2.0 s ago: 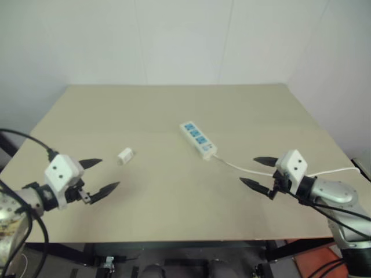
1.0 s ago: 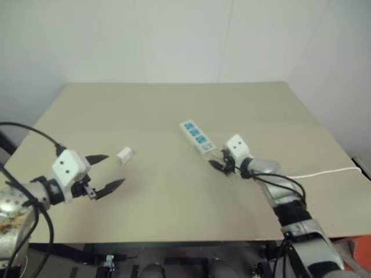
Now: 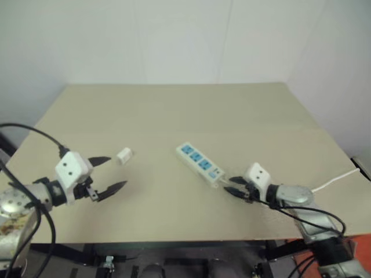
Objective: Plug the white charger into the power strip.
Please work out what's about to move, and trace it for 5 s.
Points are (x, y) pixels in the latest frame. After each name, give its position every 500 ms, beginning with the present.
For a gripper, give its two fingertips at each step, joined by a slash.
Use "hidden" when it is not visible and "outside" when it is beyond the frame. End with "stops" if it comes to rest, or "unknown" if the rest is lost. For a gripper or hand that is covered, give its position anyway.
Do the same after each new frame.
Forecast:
white charger: (125, 156) (125, 156) (122, 157) (121, 157) (120, 157) (118, 156) (116, 157) (113, 158) (113, 158) (113, 158) (120, 145)
white power strip with blue sockets: (200, 164) (200, 164) (197, 163) (191, 164) (182, 166) (173, 168) (171, 181) (168, 181) stops
left gripper: (111, 158)/(128, 181) (111, 159)/(128, 181) (111, 159)/(127, 181) (112, 150)/(127, 173) (113, 137)/(128, 158) (115, 123)/(129, 144) (103, 138)/(119, 151) (103, 143)/(121, 153) (105, 151)/(125, 159) (110, 154)/(121, 160) (115, 141)/(126, 145)
right gripper: (228, 180)/(223, 188) (221, 156)/(205, 168) (213, 160)/(197, 171) (206, 161)/(191, 176) (199, 161)/(187, 178) (192, 161)/(182, 180) (188, 170)/(183, 192) (185, 170)/(180, 193) stops

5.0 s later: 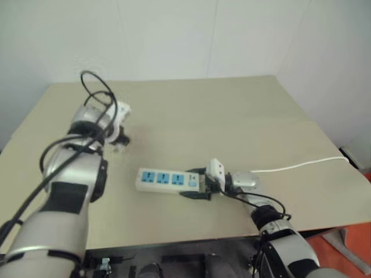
white charger: (120, 145) (148, 108) (168, 137) (180, 170) (184, 177) (183, 180) (180, 182) (174, 185) (175, 185) (177, 185) (179, 185)
white power strip with blue sockets: (168, 181) (167, 185) (168, 186) (168, 188) (168, 189) (167, 189) (167, 189) (166, 190) (167, 190) stops
left gripper: (115, 141)/(126, 145) (150, 98)/(156, 102) (173, 127)/(176, 135) (185, 161)/(188, 171) (190, 170)/(191, 179) (189, 173)/(190, 183) (186, 174)/(187, 184) (178, 177)/(181, 187) (178, 177)/(181, 189) (177, 177)/(181, 193) (163, 170)/(163, 192)
right gripper: (185, 171)/(179, 193) (184, 173)/(180, 196) (185, 174)/(180, 196) (186, 174)/(180, 197) (186, 175)/(180, 198) (185, 176)/(180, 198) (184, 176)/(179, 199) (182, 177)/(178, 200) (183, 178)/(179, 201) stops

